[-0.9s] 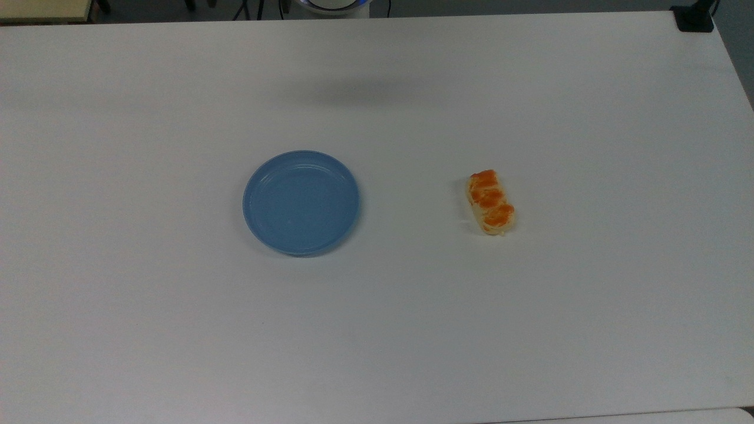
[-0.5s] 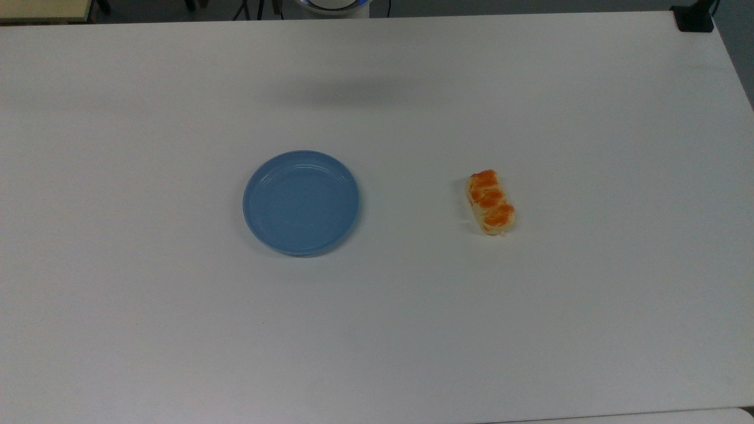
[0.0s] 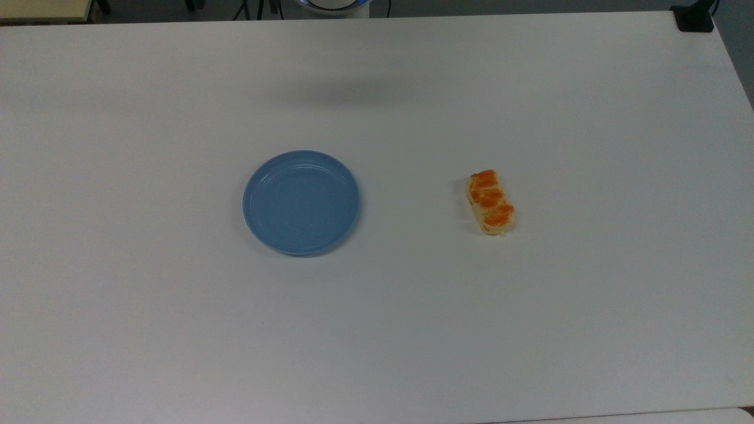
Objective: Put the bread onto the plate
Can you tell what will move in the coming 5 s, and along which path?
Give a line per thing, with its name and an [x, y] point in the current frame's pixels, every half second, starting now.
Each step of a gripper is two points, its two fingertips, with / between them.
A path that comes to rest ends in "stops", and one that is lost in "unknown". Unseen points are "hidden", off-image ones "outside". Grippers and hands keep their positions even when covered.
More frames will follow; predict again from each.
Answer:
toasted bread: [491, 203] [491, 203] [491, 203] [491, 203] [491, 203] [491, 203] [491, 203] [491, 203] [490, 203] [483, 204] [420, 193]
black robot gripper: outside outside outside outside [251, 32]/[323, 28] [330, 66]/[398, 59] [425, 126]/[487, 118] [442, 159]/[501, 155] [454, 180]/[506, 180] [458, 189]/[495, 188] [402, 181]/[431, 180]

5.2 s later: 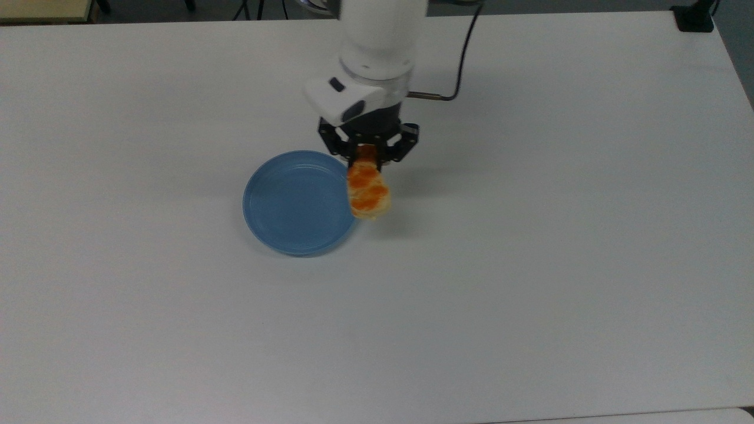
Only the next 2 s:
toasted bread: [368, 183] [302, 190] [292, 206] stops
black robot gripper: [350, 170]/[379, 170] [286, 173]/[315, 178] [272, 190]/[307, 196] [258, 174]/[308, 185] [235, 96]/[296, 116]

